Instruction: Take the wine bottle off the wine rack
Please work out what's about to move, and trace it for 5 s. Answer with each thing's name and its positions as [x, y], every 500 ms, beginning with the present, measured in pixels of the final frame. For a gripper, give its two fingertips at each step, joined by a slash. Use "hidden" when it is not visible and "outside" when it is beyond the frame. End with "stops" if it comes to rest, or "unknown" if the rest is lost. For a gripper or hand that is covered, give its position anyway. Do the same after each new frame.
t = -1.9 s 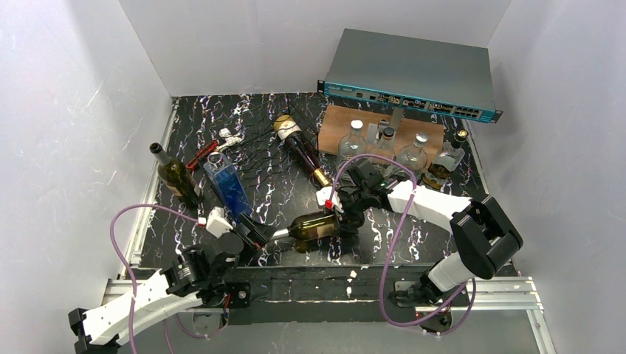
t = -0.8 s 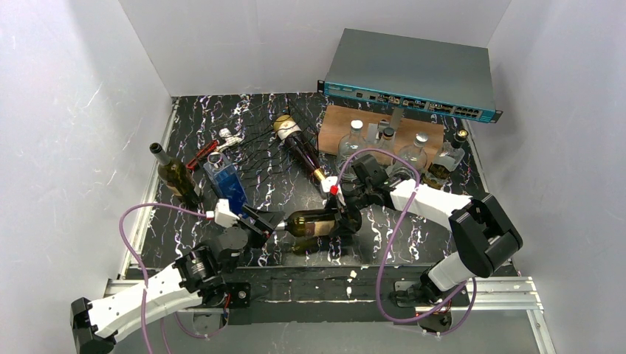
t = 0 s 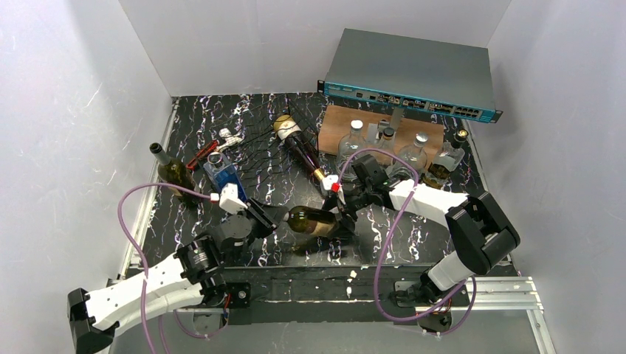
green wine bottle with brown label: [311, 221] [300, 222] [286, 218] [281, 207] [274, 197] [267, 188] [265, 183] stops
robot's left gripper: [282, 210]/[286, 208] [273, 205]/[278, 204] [271, 196]/[278, 197] [274, 187]/[281, 189] [272, 174]/[279, 176] [259, 162]/[267, 163] [257, 159]/[264, 159] [254, 150]/[271, 152] [248, 148]/[279, 150] [252, 162]/[280, 168] [263, 200]/[284, 217]
robot's right gripper: [327, 237]/[322, 213] [333, 234]/[326, 210] [337, 238]/[329, 213] [339, 238]/[330, 213] [339, 238]/[330, 213] [339, 239]/[331, 213] [340, 239]/[331, 213] [340, 239]/[331, 214] [341, 240]/[331, 214] [342, 238]/[333, 212] [337, 218]/[334, 190]

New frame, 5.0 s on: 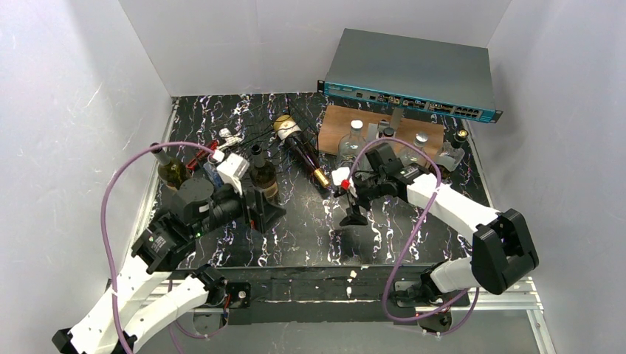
dark red wine bottle with gold foil: [300, 149] [300, 149] [300, 149] [300, 149] [300, 149] [300, 149] [300, 149] [305, 155] [312, 162] [317, 168] [321, 174]
robot's left gripper: [263, 193]/[285, 209] [263, 207]/[282, 228] [259, 207]/[279, 230] [260, 208]/[279, 230] [260, 208]/[279, 230] [260, 208]/[279, 230] [260, 207]/[279, 231] [260, 207]/[279, 231] [261, 208]/[280, 232] [264, 209]/[282, 234] [267, 210]/[284, 235]
robot's right gripper: [339, 224]/[335, 197] [318, 205]/[325, 180] [310, 185]/[329, 168] [308, 177]/[322, 166] [309, 174]/[320, 165] [309, 175]/[320, 167] [311, 174]/[320, 168] [318, 183]/[327, 176] [327, 189]/[335, 183] [336, 196]/[345, 188] [341, 203]/[349, 194]

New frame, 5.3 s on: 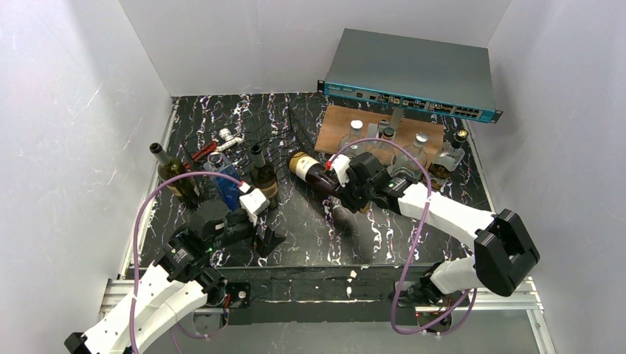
dark red wine bottle with gold foil: [322, 178] [322, 191] [322, 203] [326, 208] [329, 214] [332, 219] [335, 223] stops
robot's left gripper: [269, 211]/[285, 236] [270, 212]/[286, 237] [276, 216]/[290, 242] [286, 222]/[297, 249] [306, 225]/[314, 256] [326, 213]/[332, 244] [334, 211]/[339, 242] [337, 211]/[341, 241] [336, 210]/[339, 239] stops
robot's right gripper: [342, 204]/[350, 195] [348, 207]/[355, 198] [352, 223]/[357, 212] [359, 225]/[363, 214] [371, 228]/[372, 215] [376, 229]/[375, 216] [377, 231]/[376, 218] stops

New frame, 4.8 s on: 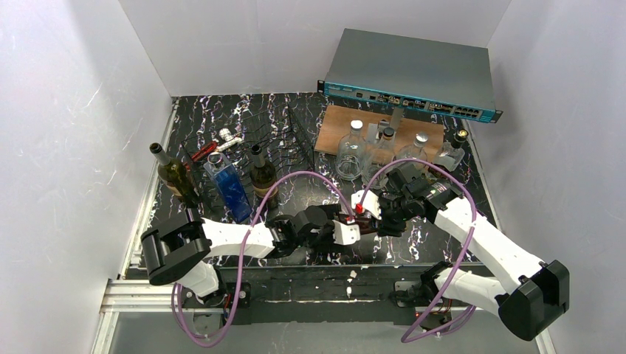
dark red wine bottle with gold foil: [338, 226] [338, 226] [333, 224] [332, 222] [332, 219] [333, 217] [334, 215] stops
robot's left gripper: [338, 212]/[341, 235] [338, 213]/[341, 235] [335, 213]/[338, 235] [326, 213]/[332, 235] [321, 212]/[328, 234] [319, 211]/[328, 232] [319, 210]/[331, 230] [322, 209]/[334, 229] [324, 209]/[336, 228] [326, 209]/[338, 228] [329, 209]/[341, 229]
robot's right gripper: [378, 235]/[377, 223] [377, 234]/[377, 222] [368, 236]/[368, 211] [368, 222]/[370, 195] [370, 204]/[375, 185] [367, 204]/[373, 190] [365, 200]/[371, 189] [364, 198]/[368, 189] [364, 195]/[367, 188] stops

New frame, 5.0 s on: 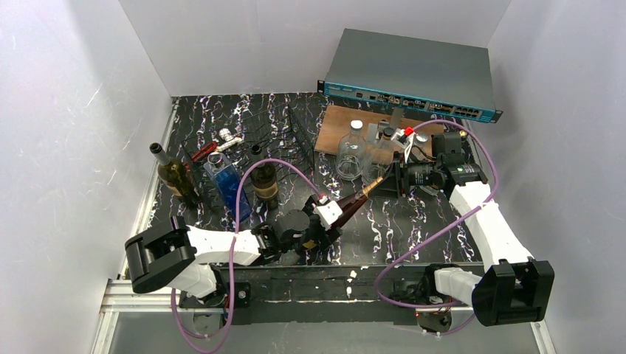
dark red wine bottle with gold foil: [337, 214] [338, 214] [340, 213] [342, 211] [350, 206] [356, 202] [359, 200] [359, 198] [356, 198] [353, 198] [351, 198]
robot's left gripper: [330, 209]/[342, 229] [331, 209]/[344, 230] [333, 207]/[349, 229] [342, 199]/[358, 222] [350, 190]/[367, 214] [356, 185]/[374, 211] [360, 185]/[377, 211] [361, 183]/[378, 208] [359, 181]/[376, 205] [353, 181]/[371, 205] [349, 184]/[368, 207]
robot's right gripper: [368, 193]/[370, 188] [369, 192]/[371, 187] [369, 192]/[371, 187] [371, 188]/[374, 182] [376, 184]/[380, 176] [382, 181]/[385, 172] [384, 179]/[388, 170] [380, 178]/[383, 169] [368, 175]/[372, 166] [358, 174]/[361, 164] [349, 174]/[354, 154]

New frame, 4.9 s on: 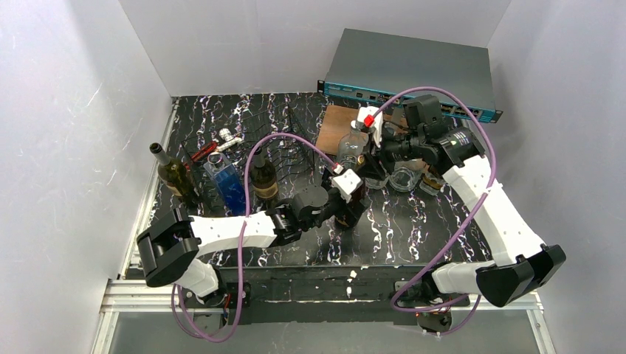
robot's left gripper: [351, 182]/[369, 205] [347, 184]/[366, 207] [328, 188]/[349, 211] [293, 199]/[316, 220] [263, 205]/[288, 223] [253, 205]/[279, 222] [249, 204]/[275, 220] [248, 205]/[275, 220] [248, 205]/[275, 220] [250, 204]/[276, 220] [253, 201]/[279, 218]
robot's right gripper: [354, 174]/[358, 160] [351, 177]/[357, 150] [380, 177]/[390, 146] [398, 179]/[419, 158] [410, 174]/[437, 161] [409, 178]/[436, 167] [417, 170]/[446, 166] stops

